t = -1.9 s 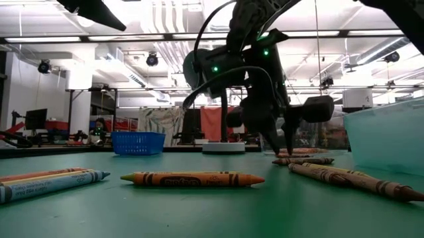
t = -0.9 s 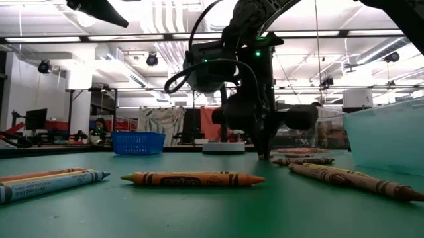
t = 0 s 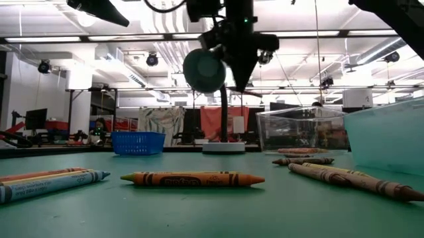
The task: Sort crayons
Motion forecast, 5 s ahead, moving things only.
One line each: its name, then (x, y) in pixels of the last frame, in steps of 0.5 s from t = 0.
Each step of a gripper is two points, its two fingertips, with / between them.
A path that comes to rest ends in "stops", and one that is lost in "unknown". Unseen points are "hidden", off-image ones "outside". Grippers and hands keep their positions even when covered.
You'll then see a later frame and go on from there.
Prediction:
red crayon: (244, 92) (278, 97) (299, 108) (300, 125) (302, 143) (302, 150) stops
robot's left gripper: (126, 24)/(127, 24) (126, 24)/(126, 24) (126, 24)/(126, 24) (126, 24)/(126, 24) (127, 23)/(127, 23) (139, 21)/(140, 20) (166, 28)/(167, 28) (213, 27)/(214, 27) (254, 67)/(255, 68) (273, 96)/(276, 96) (272, 122)/(278, 124)
robot's right gripper: (244, 90)/(244, 90) (271, 83)/(271, 83) (300, 111)/(300, 111) (309, 126)/(310, 126) (308, 125)/(310, 125) (290, 92)/(292, 92) (273, 52)/(273, 53) (278, 12)/(278, 14) (283, 25)/(282, 27) (278, 34)/(278, 36) (275, 35)/(275, 36)

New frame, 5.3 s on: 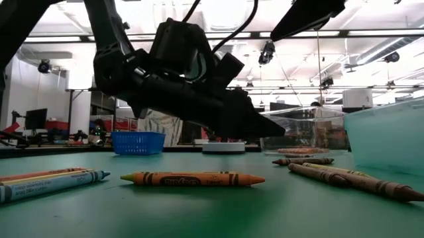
blue crayon: hidden hidden hidden hidden (302, 160) (308, 160) (315, 159) (315, 159) (287, 147) (231, 88) (201, 28)
brown crayon: (303, 161) (303, 161) (303, 161) (317, 163) (331, 164) stops
robot's left gripper: (273, 126)/(280, 127) (283, 137)/(290, 139) (277, 147)/(284, 150) (274, 140)/(280, 144) (280, 136)/(286, 136) (288, 150)/(296, 150) (286, 155)/(294, 158) (287, 155)/(288, 157) (276, 152)/(276, 152) (231, 85)/(231, 85) (186, 11)/(186, 11)
robot's right gripper: (272, 39)/(272, 40) (271, 40)/(271, 41) (271, 41)/(272, 42) (271, 41)/(272, 42) (271, 41)/(272, 42) (271, 41)/(272, 42) (271, 41)/(272, 42) (271, 42)/(272, 43) (272, 44)/(272, 45) (265, 29)/(265, 31) outside

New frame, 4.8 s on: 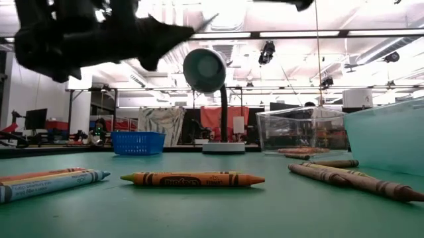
robot's left gripper: (193, 33)/(193, 33) outside outside outside outside outside outside (207, 3)/outside (206, 0)/outside outside outside
robot's right gripper: outside outside outside outside outside (335, 40)/(335, 40) outside outside (341, 58)/(345, 64) (292, 89)/(298, 90) (293, 117)/(300, 116)

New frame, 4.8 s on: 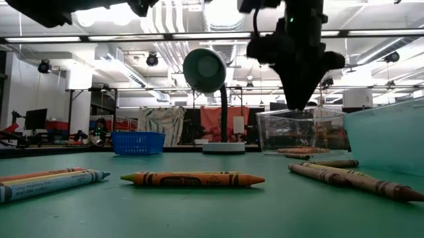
black crayon: (297, 157) (297, 157) (297, 157) (297, 157) (296, 157) (261, 134) (216, 92) (201, 56) (185, 20) (182, 14) (180, 19)
robot's left gripper: outside outside outside outside outside (175, 7)/outside (178, 15)/(176, 5) (159, 5)/outside (176, 5)/outside (193, 7)/outside (189, 1)/outside
robot's right gripper: (294, 110)/(300, 109) (293, 124)/(302, 122) (299, 139)/(308, 137) (299, 159)/(308, 158) (299, 162)/(300, 162) (269, 137)/(269, 137) (214, 95)/(214, 95) (190, 45)/(190, 45) (183, 22)/(183, 22) (183, 27)/(183, 27) (184, 21)/(187, 26)

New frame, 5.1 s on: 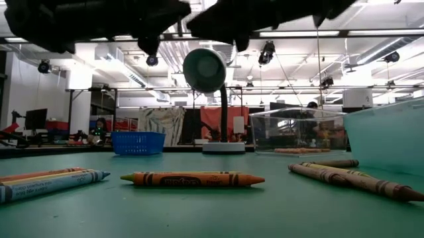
black crayon: (179, 20) (141, 85) (144, 110) hidden hidden hidden hidden hidden hidden hidden hidden
robot's left gripper: (188, 6)/(188, 5) (148, 86)/(148, 86) (144, 114)/(144, 114) (148, 124)/(149, 124) (147, 121)/(149, 121) (154, 96)/(155, 95) (159, 66)/(160, 65) (162, 42)/(163, 40) (161, 42)/(162, 40) (162, 40)/(163, 38) (162, 38)/(163, 37)
robot's right gripper: (188, 27)/(191, 33) (206, 42)/(212, 46) (207, 44)/(213, 48) (210, 49)/(216, 52) (210, 49)/(216, 53) (213, 54)/(219, 59) (219, 54)/(222, 59) (215, 68)/(218, 73) (241, 94)/(239, 99) (288, 101)/(280, 104) (326, 148)/(314, 145)

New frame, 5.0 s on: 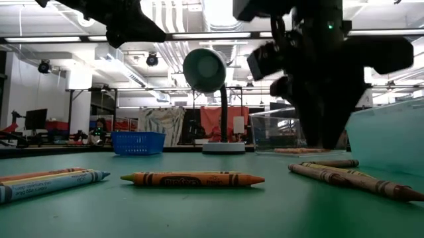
brown crayon: (329, 164) (329, 164) (297, 145) (266, 125) (234, 106) (166, 41) (154, 14) (154, 14) (154, 16) (155, 22) (154, 48)
robot's left gripper: (162, 38)/(163, 37) (162, 38)/(163, 37) (163, 37)/(164, 35) (164, 34)/(165, 32) (161, 41)/(161, 39) (155, 38)/(154, 34) (150, 42)/(142, 35) (164, 30)/(158, 24) (166, 37)/(166, 37) (167, 39)/(167, 39) (162, 67)/(162, 67)
robot's right gripper: (326, 148)/(314, 145) (329, 172)/(315, 167) (316, 172)/(314, 171) (292, 147)/(292, 147) (228, 104)/(228, 104) (160, 29)/(160, 29) (152, 4)/(152, 4) (151, 4)/(151, 4) (151, 5)/(151, 5) (153, 12)/(154, 17) (183, 30)/(185, 35)

